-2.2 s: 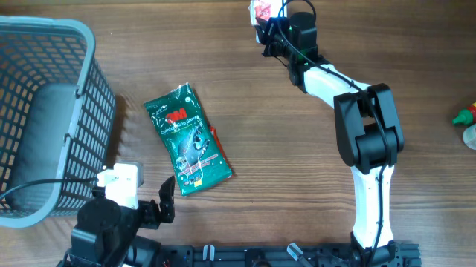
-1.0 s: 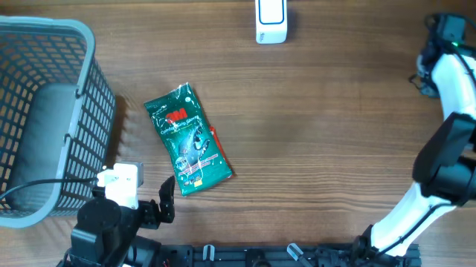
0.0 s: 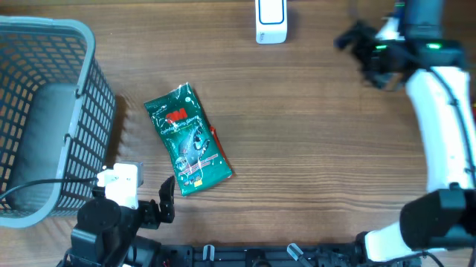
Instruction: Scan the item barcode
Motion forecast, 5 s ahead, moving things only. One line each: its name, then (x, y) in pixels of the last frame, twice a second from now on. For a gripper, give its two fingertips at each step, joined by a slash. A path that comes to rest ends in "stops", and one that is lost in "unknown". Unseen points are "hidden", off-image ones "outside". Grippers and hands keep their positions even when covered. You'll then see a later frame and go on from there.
green 3M glove package: (188, 139) (188, 139) (188, 139) (182, 146) (172, 156) (184, 152) (202, 147) (289, 102) (301, 106) (289, 121) (275, 135)
red coffee stick sachet: (219, 151) (219, 151) (219, 151) (219, 152) (219, 152) (224, 151) (231, 149) stops
robot's right gripper: (323, 45)/(350, 68) (204, 115)/(226, 104) (190, 126)/(206, 113) (194, 132)/(197, 129) (196, 129)/(212, 117) (172, 164)/(194, 143) (207, 144)/(207, 144) (308, 94)/(308, 94) (305, 102)/(306, 102) (316, 106)/(316, 106) (262, 141)/(262, 141)

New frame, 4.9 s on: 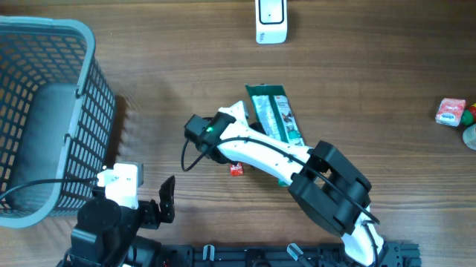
green 3M glove package: (280, 133) (259, 142) (245, 147) (245, 147) (243, 147) (244, 146) (283, 134) (278, 126) (274, 119) (269, 113) (263, 117)
robot's left gripper: (129, 174)/(173, 178) (129, 174)/(173, 178) (129, 174)/(173, 178) (129, 174)/(173, 178) (129, 174)/(173, 178) (129, 174)/(173, 178) (129, 174)/(173, 178) (129, 174)/(173, 178) (129, 174)/(173, 178) (140, 149)/(181, 156) (162, 147)/(198, 149)
robot's right gripper: (265, 136)/(266, 136) (236, 143)/(237, 143) (196, 150)/(229, 142) (248, 122)/(282, 122) (238, 145)/(265, 147) (253, 157)/(253, 157) (311, 148)/(312, 148) (325, 137)/(325, 137) (299, 131)/(299, 131) (276, 126)/(276, 126) (268, 132)/(268, 132)

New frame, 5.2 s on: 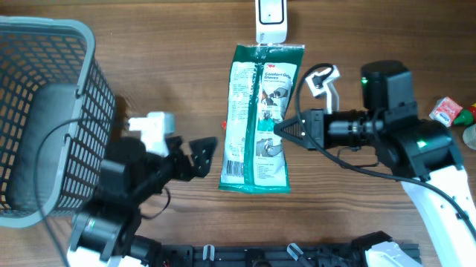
green 3M glove package: (260, 119) (271, 130) (248, 120) (232, 113) (228, 110) (228, 108) (261, 106) (302, 78) (310, 37) (282, 10) (277, 9)
robot's left gripper: (186, 137)/(218, 139) (242, 131)/(255, 136) (241, 132)/(241, 132) (222, 121)/(222, 121) (222, 121)/(222, 121) (221, 118)/(221, 118) (219, 119)/(223, 116) (188, 151)/(215, 139) (164, 147)/(201, 140) (166, 148)/(202, 141) (169, 151)/(205, 143)
robot's right gripper: (276, 129)/(277, 129) (275, 137)/(275, 137) (278, 130)/(280, 129) (262, 135)/(276, 122) (256, 136)/(255, 130) (236, 138)/(240, 134) (250, 126)/(250, 126) (309, 110)/(310, 110) (298, 65)/(298, 64) (282, 16)/(283, 15) (265, 6)/(265, 6)

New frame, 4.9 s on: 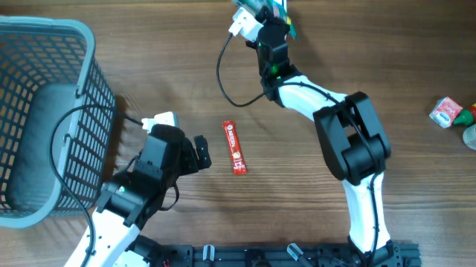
green 3M glove package: (266, 7) (322, 15) (377, 23) (427, 34) (451, 51) (450, 59) stops
red coffee stick sachet: (234, 148) (234, 148) (234, 148) (234, 148) (234, 148) (234, 148) (234, 148) (240, 145) (271, 134) (269, 135) (292, 120)
robot's left gripper: (168, 150)/(205, 143) (162, 171)/(200, 164) stops
robot's right gripper: (264, 8)/(264, 8) (286, 4)/(286, 4) (305, 4)/(305, 4) (437, 50)/(438, 50) (438, 28)/outside (269, 88)/(301, 84) (225, 146)/(249, 132) (236, 145)/(237, 144) (268, 133)/(268, 134) stops

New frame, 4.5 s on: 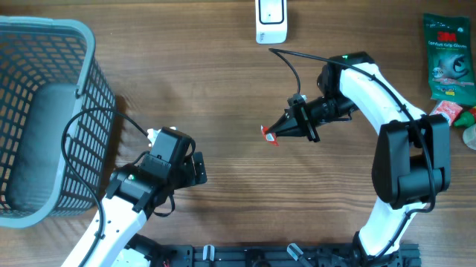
red coffee stick sachet: (269, 135) (292, 120) (305, 93) (283, 22) (278, 13) (325, 41) (415, 60) (416, 70) stops
robot's right gripper: (267, 134)/(267, 134) (267, 132)/(267, 132) (316, 83)/(317, 84) (293, 9)/(293, 9) (287, 2)/(287, 2) (351, 25)/(351, 26) (418, 60)/(426, 60) (429, 12)/(475, 16) (440, 58)/outside (412, 81)/(467, 79) (375, 132)/(440, 91)

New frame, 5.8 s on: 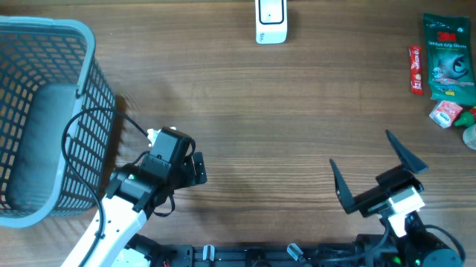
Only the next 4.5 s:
robot's left gripper: (162, 173)/(199, 166) (162, 173)/(199, 166) (162, 173)/(199, 166) (162, 173)/(199, 166) (162, 173)/(199, 166) (147, 154)/(185, 144) (103, 148)/(142, 134) (113, 142)/(153, 136) (117, 144)/(156, 139) (120, 143)/(160, 140)
robot's right gripper: (334, 158)/(385, 131) (340, 137)/(384, 125) (334, 141)/(374, 133) stops

